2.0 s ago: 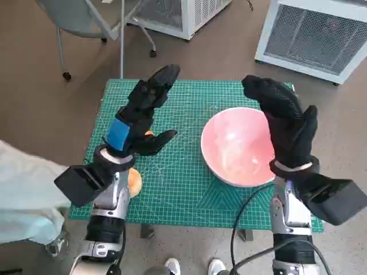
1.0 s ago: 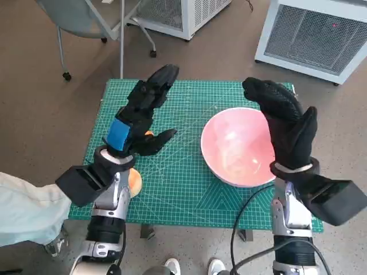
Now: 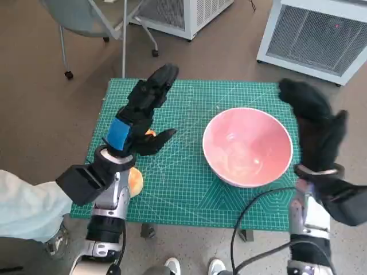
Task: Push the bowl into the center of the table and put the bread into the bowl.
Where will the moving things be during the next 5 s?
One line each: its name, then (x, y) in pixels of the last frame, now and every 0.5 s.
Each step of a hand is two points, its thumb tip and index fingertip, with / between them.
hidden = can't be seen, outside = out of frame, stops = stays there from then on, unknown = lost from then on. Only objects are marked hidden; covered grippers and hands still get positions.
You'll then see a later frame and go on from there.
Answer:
pink bowl: (245, 147) (245, 147) (245, 147) (243, 147) (233, 143) (216, 142) (205, 143) stops
hand on the left: (175, 131)/(177, 66) (175, 130)/(176, 68) (174, 129)/(175, 68) (172, 129)/(173, 69) (168, 129)/(168, 69) (162, 133)/(160, 72) (157, 135)/(154, 76) (157, 135)/(152, 75) (161, 133)/(157, 74) (169, 132)/(168, 72) (177, 133)/(181, 71)
hand on the right: (344, 112)/(282, 81) (359, 121)/(313, 94) (345, 124)/(313, 108) (325, 118)/(298, 108) (312, 108)/(284, 100) (294, 101)/(267, 93) (282, 95)/(254, 90) (283, 88)/(255, 82) (291, 80)/(255, 69) (293, 88)/(245, 67) (297, 106)/(243, 78)

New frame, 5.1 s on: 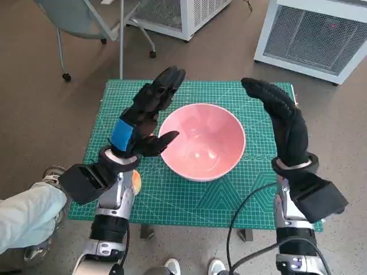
oblong ridged bread: (134, 141) (134, 141) (134, 141) (134, 141) (134, 141) (134, 141) (134, 137) (136, 114) (145, 103) (166, 117) (189, 136)
hand on the left: (178, 133)/(183, 70) (172, 131)/(176, 69) (136, 125)/(139, 73) (127, 124)/(135, 80) (139, 151)/(143, 116) (139, 153)/(147, 122) (138, 147)/(144, 120) (134, 126)/(150, 99) (145, 119)/(160, 87) (165, 133)/(183, 103) (185, 150)/(208, 126)
hand on the right: (298, 109)/(243, 80) (298, 108)/(243, 78) (298, 109)/(241, 78) (291, 107)/(238, 79) (290, 107)/(237, 80) (290, 108)/(237, 80) (290, 108)/(237, 81) (290, 108)/(237, 81) (290, 109)/(237, 81) stops

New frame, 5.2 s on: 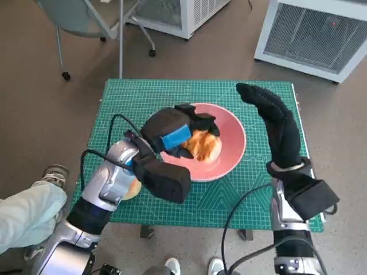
oblong ridged bread: (198, 144) (202, 143) (211, 136) (199, 152) (196, 156) stops
round bread bun: (125, 183) (125, 183) (125, 183) (125, 183) (125, 183) (125, 183) (124, 181) (121, 169) (118, 158) (121, 139) (134, 119)
hand on the left: (193, 157)/(218, 135) (187, 161)/(217, 130) (171, 163)/(207, 117) (133, 168)/(168, 115) (114, 180)/(146, 128) (110, 188)/(143, 143) (111, 190)/(143, 153) (114, 180)/(139, 150) (116, 170)/(136, 147) (122, 153)/(138, 131) (135, 135)/(152, 112)
hand on the right: (290, 112)/(238, 85) (290, 112)/(239, 85) (289, 112)/(238, 85) (285, 112)/(234, 85) (282, 110)/(231, 85) (280, 109)/(229, 85) (279, 108)/(228, 84) (279, 108)/(228, 84) stops

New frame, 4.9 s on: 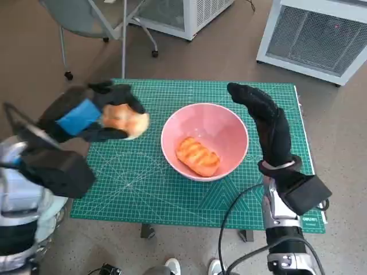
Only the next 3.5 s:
round bread bun: (126, 120) (175, 117) (202, 127) (208, 133) (210, 131) (205, 135) stops
hand on the left: (127, 135)/(143, 112) (174, 132)/(195, 113) (201, 140)/(222, 124) (205, 146)/(229, 123) (205, 146)/(235, 108) (198, 132)/(219, 79) (184, 111)/(184, 44) (175, 107)/(172, 36)
hand on the right: (282, 109)/(229, 85) (284, 111)/(232, 86) (287, 113)/(235, 87) (292, 113)/(240, 87) (298, 113)/(245, 87) (302, 112)/(248, 84) (312, 102)/(253, 71) (318, 90)/(254, 58)

